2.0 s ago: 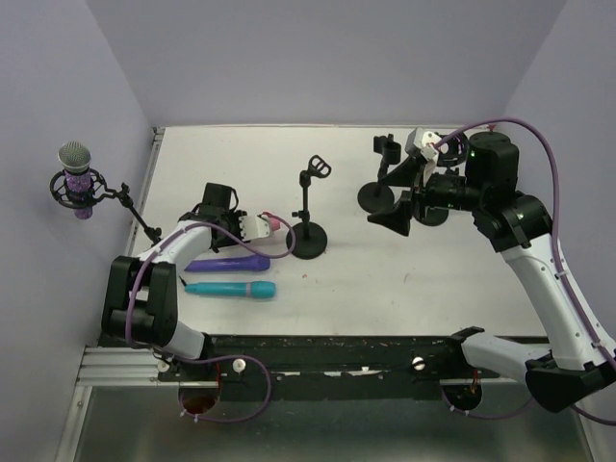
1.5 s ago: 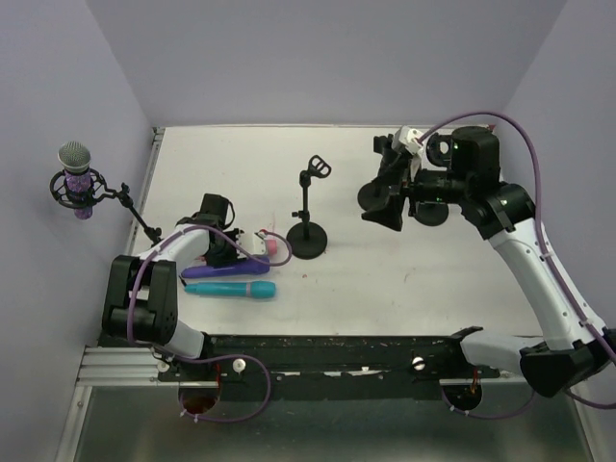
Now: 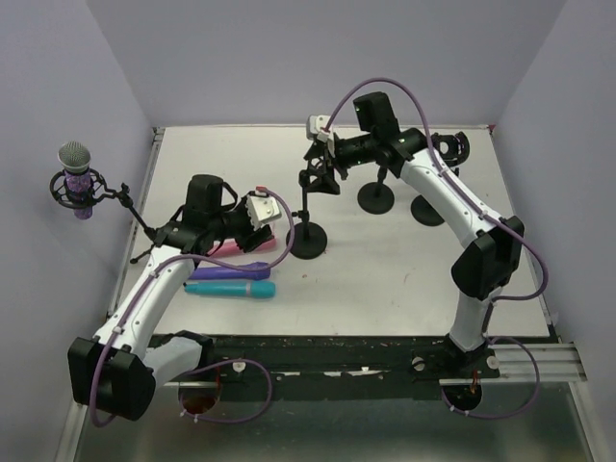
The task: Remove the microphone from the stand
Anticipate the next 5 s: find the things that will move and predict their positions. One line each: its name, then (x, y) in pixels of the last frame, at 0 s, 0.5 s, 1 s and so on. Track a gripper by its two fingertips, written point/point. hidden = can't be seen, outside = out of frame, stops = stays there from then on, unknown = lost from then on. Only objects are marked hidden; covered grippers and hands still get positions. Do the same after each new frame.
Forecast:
black round-base stand with clip: (308, 212) (308, 215) (309, 213) (310, 213) (312, 219) (316, 220) (315, 212) (311, 206) (311, 202) (310, 199) (309, 197)
robot's left gripper: (268, 218)/(275, 237) (290, 203)/(293, 222) (302, 207)/(302, 214) (302, 207)/(302, 215) (302, 219)/(302, 222) (309, 221)/(309, 222) (309, 233)/(311, 225) (295, 219)/(300, 214) (270, 222)/(277, 237) (294, 194)/(296, 209) (294, 192)/(295, 209)
robot's right gripper: (305, 190)/(304, 160) (306, 195)/(305, 178) (308, 196)/(307, 181) (310, 198)/(309, 184) (315, 202)/(312, 188) (322, 205)/(318, 191) (321, 204)/(317, 190) (317, 199)/(314, 185) (313, 195)/(311, 181) (310, 190)/(309, 176) (310, 187)/(309, 174)

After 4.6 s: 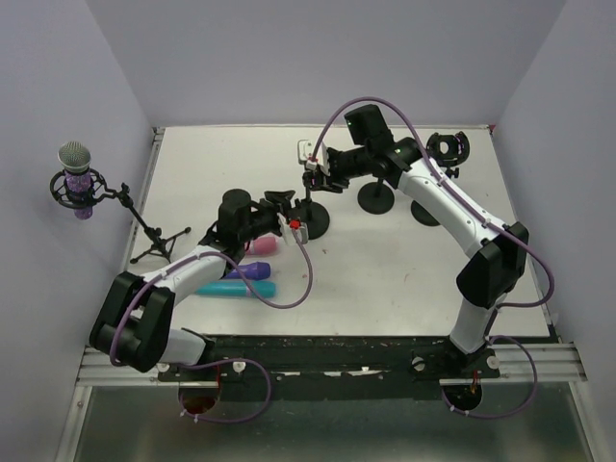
robot's left gripper: (295, 193)/(298, 207) (293, 194)/(294, 211) (296, 195)/(296, 202) (292, 202)/(292, 202) (301, 202)/(301, 202) (304, 205)/(305, 189) (289, 192)/(301, 182) (268, 183)/(282, 208) (292, 187)/(295, 210) (296, 196)/(297, 212) (298, 196)/(299, 207)

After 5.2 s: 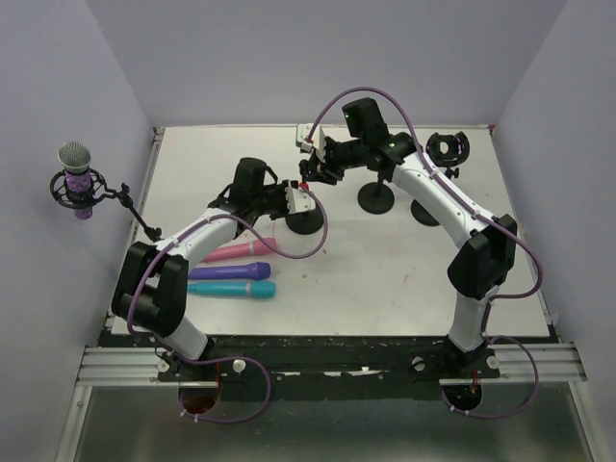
black round-base stand with clip: (305, 193) (303, 194) (307, 195) (308, 196) (307, 196) (307, 196) (308, 196) (308, 196) (311, 198) (313, 198) (314, 203)
robot's left gripper: (299, 195)/(301, 206) (297, 198)/(300, 206) (304, 203)/(306, 205) (306, 204)/(307, 198) (293, 201)/(299, 189) (276, 189)/(289, 205) (288, 189)/(298, 204) (296, 195)/(301, 201) (303, 199)/(303, 199) (301, 198)/(306, 194) (294, 170)/(302, 174)

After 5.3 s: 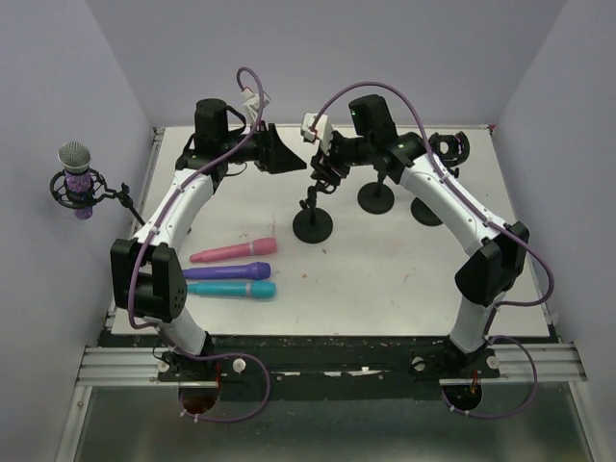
glittery purple microphone: (78, 179) (78, 179) (78, 179) (78, 179) (78, 179) (78, 179) (78, 179) (78, 179) hidden hidden (238, 139)
black tripod stand with ring mount: (121, 214) (121, 214) (121, 214) (121, 214) (121, 214) (121, 214) (121, 214) (123, 213) (144, 205) (199, 191) (256, 200)
black round-base stand with clip: (315, 207) (315, 207) (314, 203) (317, 195) (322, 187) stops
pink microphone: (234, 251) (234, 251) (234, 251) (234, 251) (234, 251) (234, 251) (234, 251) (234, 251) (234, 251) (235, 253) (240, 267)
plain violet microphone: (226, 272) (226, 272) (226, 272) (226, 272) (226, 272) (226, 272) (226, 272) (226, 272) (228, 272) (244, 271) (291, 276)
robot's left gripper: (297, 159)/(306, 164) (275, 147)/(288, 152) (266, 160)/(280, 167) (265, 160)/(280, 167) (238, 157)/(261, 174) (111, 127)/(164, 147) (59, 179)/(110, 177) (64, 166)/(101, 163) (90, 142)/(113, 143) (170, 117)/(188, 124) (233, 124)/(247, 134)
robot's right gripper: (310, 177)/(315, 158) (310, 187)/(311, 167) (309, 194)/(308, 186) (310, 172)/(312, 165) (319, 166)/(327, 150) (311, 150)/(325, 123) (305, 148)/(319, 122) stops

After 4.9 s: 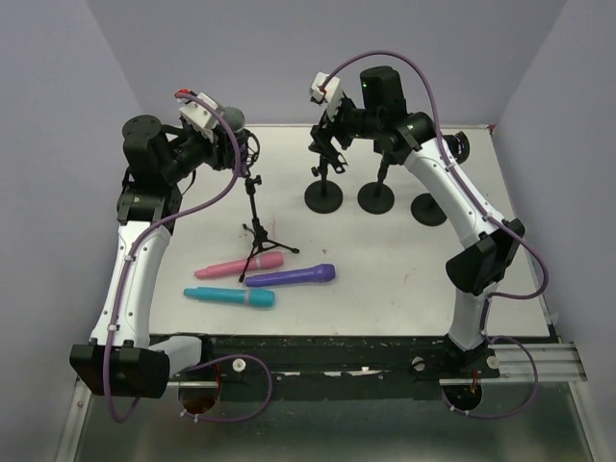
glittery purple microphone: (237, 141) (245, 126) (250, 110) (268, 121) (274, 116) (277, 110) (271, 85) (239, 91) (208, 178) (217, 249) (224, 259)
black tripod stand with ring mount: (255, 201) (263, 195) (265, 180) (276, 181) (279, 178) (281, 180) (282, 182) stops
robot's left gripper: (231, 124)/(245, 134) (244, 110)/(256, 121) (247, 89)/(258, 102) (267, 104)/(277, 117) (275, 97)/(284, 112) (280, 102)/(288, 116) (275, 58)/(285, 76) (235, 59)/(250, 80) (217, 179)/(227, 192) (235, 235)/(240, 247) (245, 245)/(248, 257)
robot's right gripper: (309, 148)/(321, 120) (302, 158)/(309, 129) (302, 159)/(307, 130) (287, 153)/(293, 117) (272, 142)/(278, 109) (271, 139)/(277, 115) (273, 134)/(279, 112) (276, 151)/(282, 120) (290, 154)/(298, 119) (300, 169)/(309, 136) (302, 172)/(311, 139)

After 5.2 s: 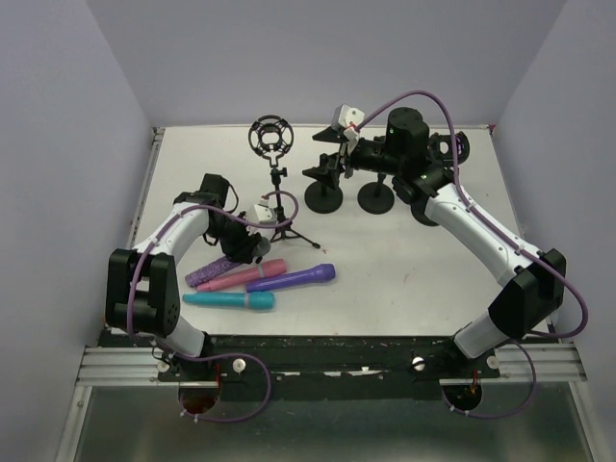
glittery purple microphone: (227, 264) (230, 278) (234, 292) (235, 294) (234, 290) (233, 283) stops
black tripod stand with ring mount: (279, 186) (279, 186) (279, 186) (279, 186) (279, 186) (279, 184) (281, 183) (285, 184) (292, 184) stops
pink microphone: (243, 276) (244, 289) (246, 307) (246, 313) (246, 307) (246, 299) (246, 299) (246, 305) stops
plain violet microphone: (291, 278) (296, 290) (305, 312) (309, 322) stops
turquoise microphone: (229, 299) (224, 318) (219, 335) stops
robot's left gripper: (249, 250)/(253, 261) (249, 254)/(254, 270) (248, 250)/(254, 268) (246, 228)/(257, 249) (250, 212)/(265, 230) (249, 217)/(265, 234) (236, 217)/(253, 234) (217, 227)/(235, 241) (219, 241)/(235, 256) (223, 239)/(237, 254) (231, 229)/(245, 247)
robot's right gripper: (302, 172)/(312, 139) (303, 172)/(312, 139) (303, 172)/(312, 140) (304, 179)/(315, 149) (295, 197)/(301, 174) (274, 197)/(276, 184) (273, 189)/(273, 189) (278, 184)/(278, 184) (282, 184)/(285, 181) (272, 203)/(285, 182) (279, 207)/(286, 183)

